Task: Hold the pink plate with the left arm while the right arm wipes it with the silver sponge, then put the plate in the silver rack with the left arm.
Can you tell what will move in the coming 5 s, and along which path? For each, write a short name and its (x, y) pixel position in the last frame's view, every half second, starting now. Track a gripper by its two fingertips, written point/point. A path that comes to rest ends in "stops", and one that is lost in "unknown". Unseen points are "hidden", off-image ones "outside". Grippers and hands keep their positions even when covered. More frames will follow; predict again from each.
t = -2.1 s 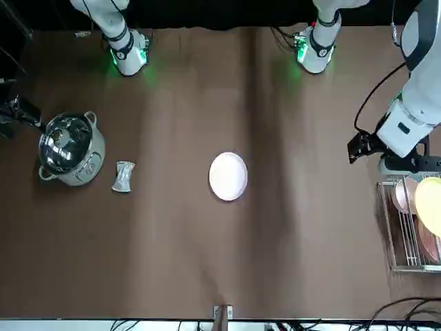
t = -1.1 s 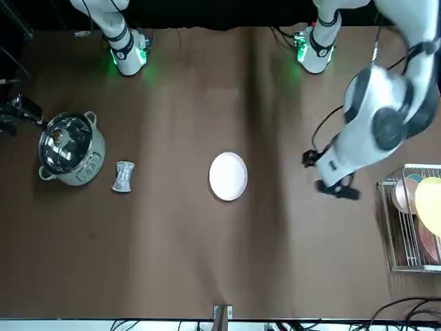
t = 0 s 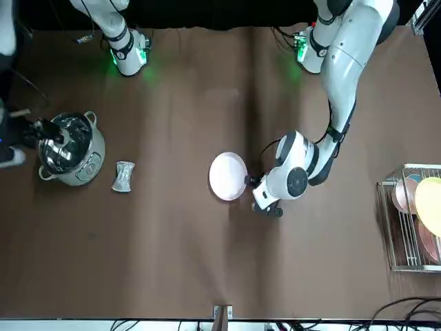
silver sponge: (123, 177) (123, 177) (123, 177) (123, 177) (124, 176) (124, 174) (125, 176) (130, 181) (158, 182) (185, 180) (203, 176)
left gripper: (63, 137)/(61, 143) (95, 168)/(93, 174) (109, 174)/(107, 179) (121, 179)/(119, 183) (126, 180)/(124, 184) (125, 178)/(124, 181) (125, 179)/(124, 182) (131, 184)/(130, 187) (158, 184)/(157, 187) (185, 180)/(183, 184) (204, 175)/(203, 179)
right gripper: (245, 179)/(247, 183) (239, 188)/(242, 192) (238, 181)/(241, 186) (238, 173)/(241, 179) (239, 169)/(241, 175) stops

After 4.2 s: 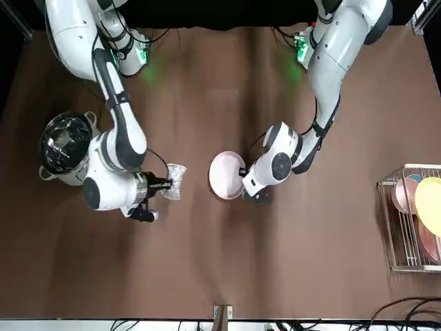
silver sponge: (174, 181) (192, 178) (211, 175) (229, 172) (236, 171) (230, 181) (225, 179) (228, 168) (230, 171) (228, 179) (225, 174)
left gripper: (173, 182)/(172, 186) (192, 178)/(191, 182) (211, 174)/(211, 177) (230, 170)/(229, 173) (238, 170)/(237, 173) (232, 178)/(231, 182) (228, 177)/(227, 181) (231, 168)/(230, 172) (232, 171)/(232, 174) (230, 177)/(229, 180) (228, 173)/(227, 177)

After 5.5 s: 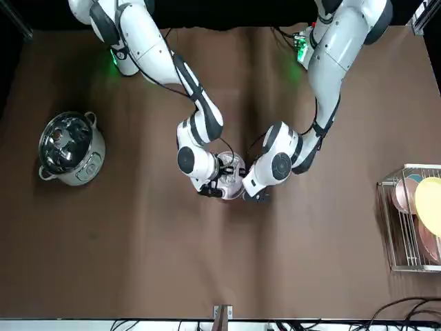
pink plate: (228, 175) (229, 176) (245, 177) (262, 178) (285, 179) (342, 182) (395, 184) (421, 183) (440, 185) (440, 185) (440, 189)
silver sponge: (231, 169) (224, 174) (195, 175) (164, 176) (135, 177) (127, 179) (120, 181) stops
left gripper: (234, 169)/(233, 172) (228, 173)/(227, 177) (197, 175)/(196, 179) (164, 177)/(163, 180) (134, 178)/(133, 181) (126, 177)/(125, 181) (119, 176)/(117, 182) (101, 171)/(98, 180) (46, 146)/(45, 156) (42, 106)/(40, 111) (36, 109)/(34, 113)
right gripper: (239, 171)/(240, 173) (240, 172)/(241, 174) (258, 172)/(259, 174) (277, 173)/(279, 175) (302, 174)/(304, 177) (364, 180)/(365, 182) (417, 185)/(418, 188) outside outside outside outside

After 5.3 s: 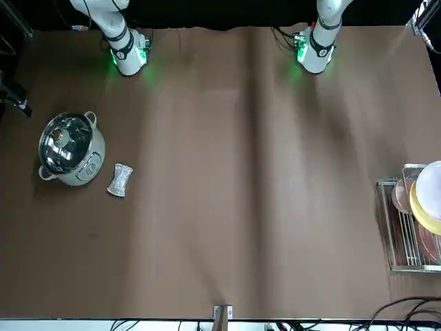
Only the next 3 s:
pink plate: (440, 191) (440, 195) (438, 201) stops
right gripper: outside outside outside outside (417, 203)/(420, 210) (396, 188)/(399, 192) (366, 169)/(370, 168)

